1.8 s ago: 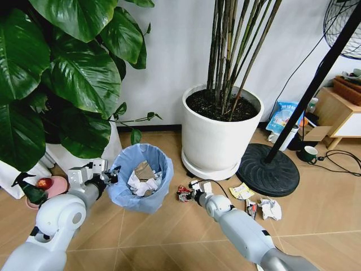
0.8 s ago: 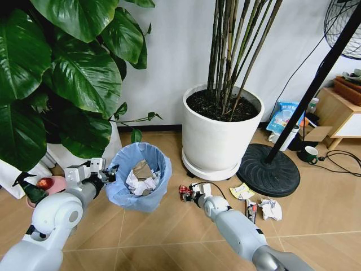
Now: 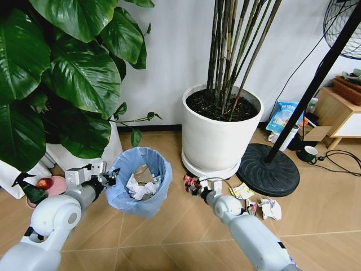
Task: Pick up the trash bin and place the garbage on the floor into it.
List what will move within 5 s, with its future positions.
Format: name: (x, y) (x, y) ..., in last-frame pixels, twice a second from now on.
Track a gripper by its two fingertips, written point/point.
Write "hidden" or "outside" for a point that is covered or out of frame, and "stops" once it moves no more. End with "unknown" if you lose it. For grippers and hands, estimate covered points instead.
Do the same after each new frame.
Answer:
trash bin with blue liner: (139, 181) (139, 185) (147, 179) (155, 173) (156, 172) (153, 175) (151, 180) (151, 182) stops
crushed red cola can: (192, 184) (201, 159) (184, 160) (167, 161) (159, 167) (156, 177) (155, 182) (155, 185) stops
robot's left gripper: (119, 170)/(119, 170) (121, 173)/(121, 173) (132, 169)/(132, 169) (142, 160)/(142, 160) (141, 158)/(141, 158) (134, 163)/(134, 163) (134, 169)/(134, 169) (132, 170)/(133, 170) (132, 170)/(132, 170) (133, 171)/(133, 171) (134, 172)/(134, 172)
robot's right gripper: (191, 183)/(186, 183) (201, 155)/(196, 156) (184, 134)/(179, 135) (164, 142)/(158, 144) (169, 146)/(154, 152) (201, 143)/(183, 150) (238, 160)/(218, 168) (244, 166)/(224, 173) (245, 168)/(226, 175) (251, 176)/(232, 180) (266, 208)/(248, 207)

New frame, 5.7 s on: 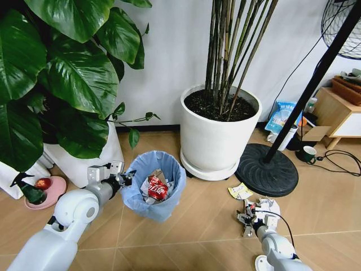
trash bin with blue liner: (154, 186) (153, 185) (153, 184) (155, 184) (157, 184) (162, 181) (165, 178) (165, 176) (162, 176) (159, 177) (157, 178)
crushed red cola can: (157, 188) (157, 187) (157, 186) (158, 187) (161, 186) (166, 183) (168, 181) (168, 179) (165, 180) (161, 181) (159, 183)
long black, red and white wrapper: (249, 218) (246, 217) (247, 217) (238, 191) (217, 156) (182, 139) (166, 146) (162, 161) (157, 167) (154, 168) (152, 170)
robot's left gripper: (135, 172)/(135, 172) (135, 171)/(135, 171) (135, 170)/(135, 170) (136, 171)/(136, 171) (139, 171)/(139, 171) (144, 166)/(144, 166) (148, 165)/(148, 165) (148, 163)/(148, 163) (144, 164)/(144, 164) (141, 164)/(141, 164) (138, 165)/(138, 165)
robot's right gripper: (254, 214)/(238, 211) (249, 214)/(240, 212) (244, 213)/(244, 213) (240, 190)/(240, 190) (210, 147)/(210, 147) (171, 133)/(171, 133) (161, 145)/(160, 146) (170, 146)/(159, 152) (191, 136)/(172, 145) (221, 133)/(201, 139) (247, 147)/(227, 150)

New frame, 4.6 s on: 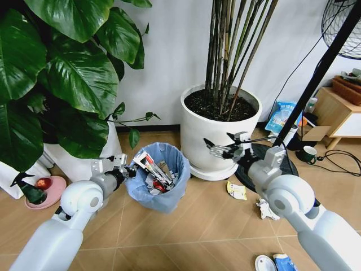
trash bin with blue liner: (158, 177) (156, 178) (157, 180) (159, 182) (160, 183) (160, 183) (161, 183) (161, 184) (163, 183) (164, 182) (165, 181)
crushed red cola can: (161, 182) (159, 183) (160, 185) (161, 187) (162, 188) (162, 189) (162, 189) (163, 189) (165, 189) (166, 187) (166, 186)
long black, red and white wrapper: (153, 169) (152, 171) (153, 172) (155, 174) (156, 175) (156, 175) (157, 176) (157, 176) (160, 175) (161, 174) (161, 172)
crumpled white paper: (269, 209) (269, 209) (269, 209) (269, 209) (267, 209) (265, 206) (266, 199) (250, 174) (215, 142) (184, 148) (172, 156)
robot's left gripper: (139, 165)/(139, 165) (137, 166)/(138, 166) (139, 167)/(139, 167) (141, 169)/(141, 169) (141, 170)/(141, 170) (142, 170)/(142, 170) (142, 170)/(142, 170) (142, 170)/(142, 170) (145, 169)/(145, 169) (146, 168)/(146, 168) (146, 167)/(146, 167)
robot's right gripper: (226, 134)/(206, 139) (253, 151)/(233, 154) (284, 179)/(264, 179) (288, 203)/(269, 200) (275, 208)/(258, 204) (270, 210)/(258, 207) (268, 203)/(266, 202) (246, 172)/(246, 172) (214, 137)/(214, 137) (174, 151)/(174, 151) (175, 156)/(168, 161)

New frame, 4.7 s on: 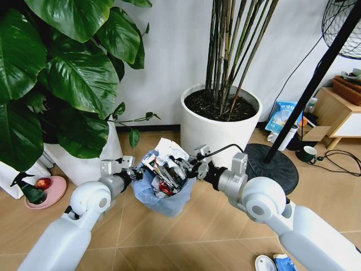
crumpled white paper: (171, 154) (173, 158) (173, 166) (172, 173) (169, 173) (169, 173) (170, 175) (172, 176) stops
robot's right gripper: (173, 156)/(171, 157) (178, 156)/(167, 162) (182, 154)/(165, 164) (205, 142)/(186, 151) (239, 147)/(220, 154) (265, 173)/(247, 176) (264, 190)/(248, 193) (257, 190)/(242, 193) (241, 190)/(227, 192) (243, 191)/(229, 192) (239, 190)/(228, 191)

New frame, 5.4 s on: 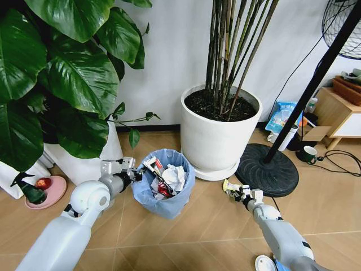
yellow snack packet: (232, 188) (237, 191) (238, 190) (217, 168) (190, 145) (171, 153) (166, 165) (163, 170) (160, 173) stops
flattened blue paper cup: (286, 268) (286, 268) (286, 268) (286, 268) (286, 268) (286, 268) (286, 268) (286, 268) (286, 268) (286, 267) (283, 257)
white cup lid: (266, 265) (266, 265) (266, 265) (266, 265) (266, 265) (266, 265) (266, 265) (266, 265) (266, 265) (265, 265) (262, 255)
robot's right gripper: (236, 191)/(231, 191) (235, 194)/(235, 194) (239, 191)/(239, 191) (223, 173)/(223, 173) (196, 149)/(196, 149) (174, 157)/(174, 158) (179, 157)/(170, 163) (196, 142)/(179, 152) (221, 142)/(202, 150) (243, 162)/(223, 170) (245, 166)/(225, 172)

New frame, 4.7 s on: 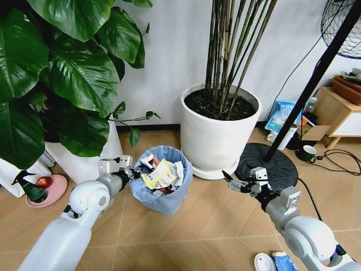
trash bin with blue liner: (161, 180) (161, 180) (161, 180) (161, 181) (161, 181) (164, 182) (167, 185) (167, 186) (166, 185) (165, 184) (164, 182)
crushed red cola can: (164, 185) (164, 185) (164, 185) (164, 186) (164, 186) (166, 188) (170, 191) (170, 192) (169, 191) (168, 189) (166, 187)
long black, red and white wrapper: (159, 172) (159, 172) (159, 172) (159, 173) (159, 173) (161, 174) (165, 177) (165, 178) (164, 177) (163, 175) (162, 174)
crumpled white paper: (173, 173) (172, 174) (172, 174) (172, 174) (172, 175) (175, 177) (179, 180) (179, 181) (178, 179) (177, 178) (175, 176)
yellow snack packet: (159, 175) (159, 176) (159, 176) (159, 176) (159, 176) (162, 178) (165, 181) (164, 182) (163, 181) (163, 180) (161, 178)
flattened blue paper cup: (285, 266) (281, 252) (277, 244) (272, 237) (264, 237) (262, 237) (262, 237) (261, 236) (258, 234) (259, 227) (249, 196)
white cup lid: (265, 264) (259, 249) (256, 242) (253, 234) (244, 234) (242, 234) (242, 234) (241, 235) (239, 239) stops
robot's left gripper: (143, 167)/(143, 167) (143, 167)/(143, 167) (143, 167)/(143, 167) (143, 167)/(143, 167) (143, 168)/(143, 168) (145, 168)/(145, 168) (150, 172)/(150, 172) (149, 172)/(149, 172) (148, 171)/(148, 171) (147, 170)/(147, 170) (146, 168)/(146, 168)
robot's right gripper: (245, 164)/(224, 171) (245, 166)/(225, 173) (246, 167)/(226, 173) (247, 171)/(227, 177) (250, 173)/(230, 179) (272, 197)/(254, 203) (274, 216)/(256, 220) (269, 226)/(253, 228) (261, 229)/(254, 230) (258, 225)/(257, 225) (255, 189)/(255, 189)

